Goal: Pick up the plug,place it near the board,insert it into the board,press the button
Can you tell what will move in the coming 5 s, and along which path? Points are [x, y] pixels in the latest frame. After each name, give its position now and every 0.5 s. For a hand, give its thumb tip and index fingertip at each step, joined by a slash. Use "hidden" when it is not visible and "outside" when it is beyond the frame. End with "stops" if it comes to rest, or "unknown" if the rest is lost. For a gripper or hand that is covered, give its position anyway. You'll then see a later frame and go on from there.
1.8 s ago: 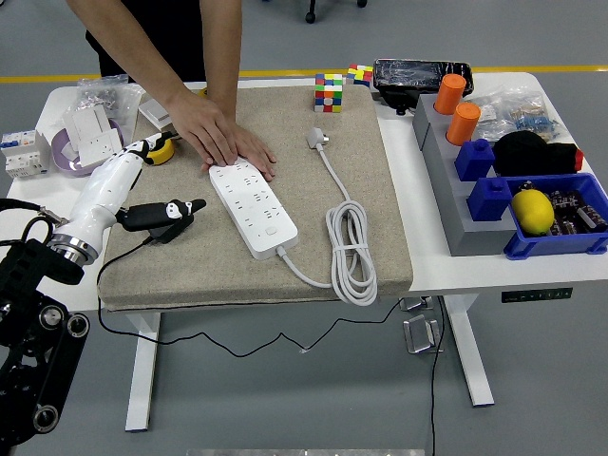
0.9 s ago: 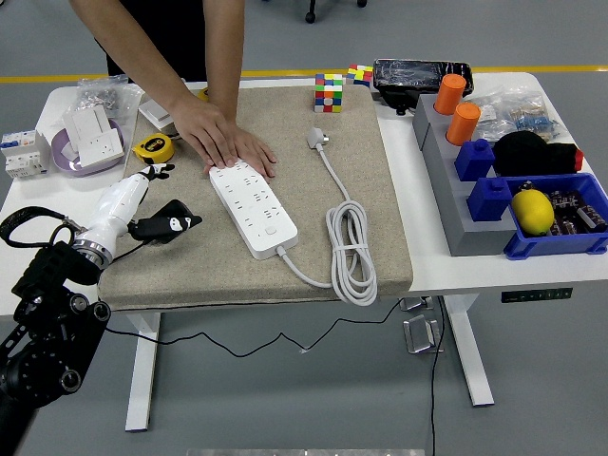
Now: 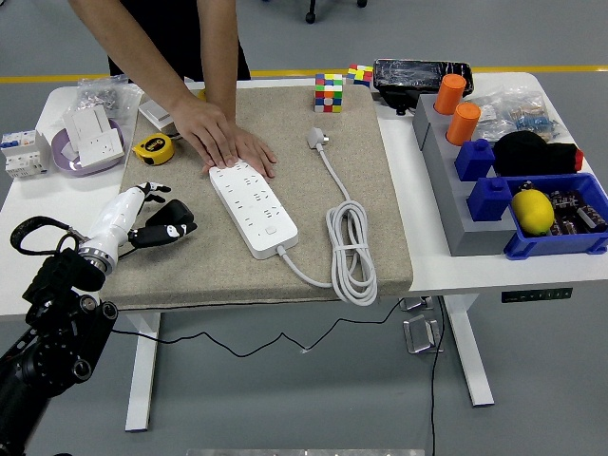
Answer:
black power adapter plug: [170, 221] [172, 223] [170, 221] [175, 212] [188, 199] [222, 192] [232, 195] [227, 201] [223, 203] stops
white and black robot hand: [196, 226]/[170, 189] [195, 229]/[171, 205] [185, 235]/[164, 208] [189, 227]/[171, 198] [199, 215]/[186, 183] [231, 209]/[221, 175] [240, 212]/[231, 178] [235, 218]/[226, 184] [232, 220]/[223, 186] stops

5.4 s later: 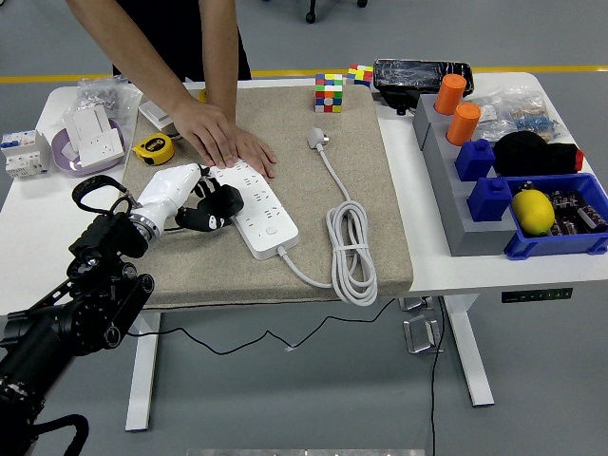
white and black robot hand: [230, 221]/[219, 188] [230, 222]/[219, 189] [231, 225]/[220, 192] [234, 226]/[221, 192] [226, 180]/[203, 150] [201, 153]/[192, 147] [214, 178]/[214, 176] [249, 209]/[241, 194] [241, 211]/[228, 196] [239, 214]/[219, 198] [253, 216]/[229, 196]

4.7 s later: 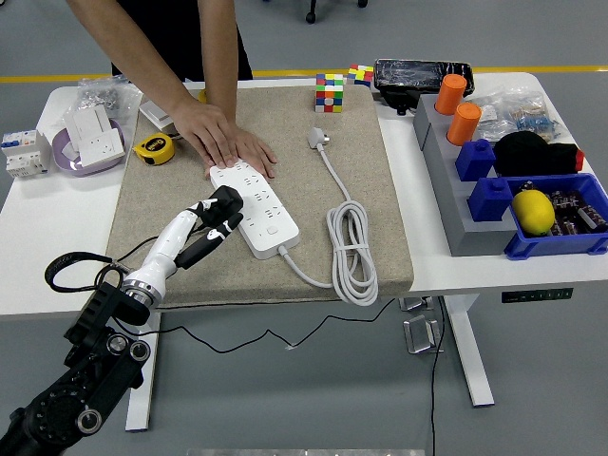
white and black robot hand: [241, 216]/[219, 199] [260, 216]/[235, 193] [275, 219]/[256, 192] [282, 224]/[263, 196] [286, 209]/[266, 175] [302, 226]/[286, 176] [289, 246]/[295, 203] [268, 253]/[286, 220] [260, 257]/[276, 226] [258, 259]/[274, 230] [256, 261]/[272, 231]

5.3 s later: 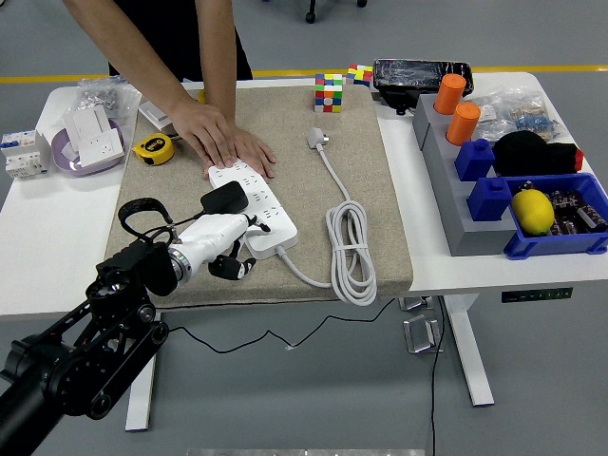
white and black robot hand: [254, 260]/[269, 230] [241, 212]/[240, 187] [241, 205]/[222, 176] [259, 250]/[241, 199] [254, 269]/[259, 220] [247, 264]/[261, 232] [256, 261]/[270, 228] [257, 261]/[272, 228] [255, 261]/[271, 228] [255, 262]/[271, 229] [267, 194]/[282, 165]

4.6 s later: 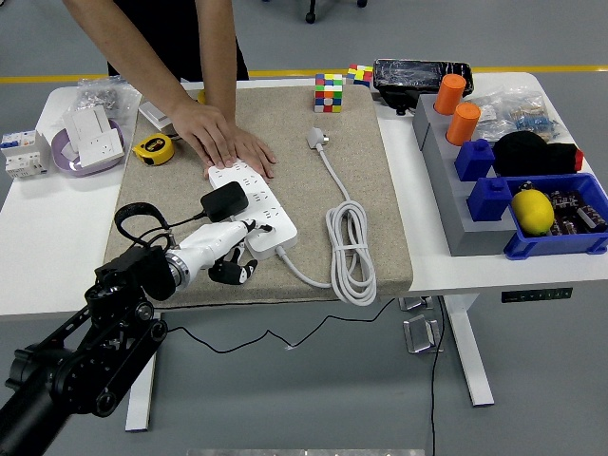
black power adapter plug: [224, 201] [224, 201] [224, 201] [224, 201] [224, 201] [224, 201] [224, 201] [224, 199] [212, 177] [189, 184] [181, 209]
white and black robot hand: [255, 262]/[271, 229] [270, 177]/[285, 149] [235, 133]/[221, 104] [218, 114]/[183, 81] [251, 178]/[231, 133] [245, 213]/[234, 163] [237, 214]/[219, 186] [237, 210]/[216, 186] [226, 188]/[201, 166] [204, 194]/[176, 175] [197, 214]/[172, 196]

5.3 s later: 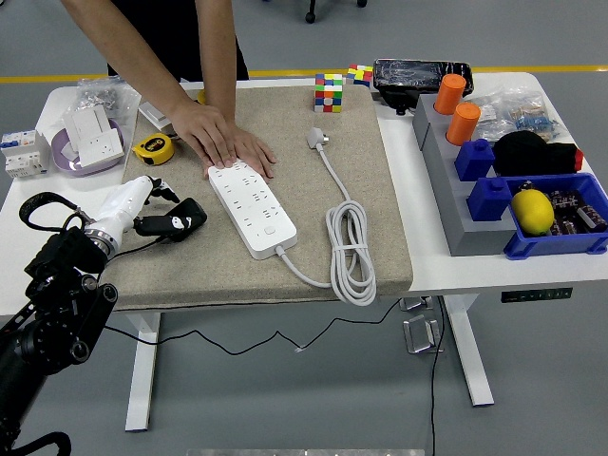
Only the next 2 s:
white and black robot hand: [199, 220]/[179, 201] [199, 186]/[167, 152] [109, 121]/[120, 122] [35, 127]/[82, 132] [23, 124]/[76, 130]

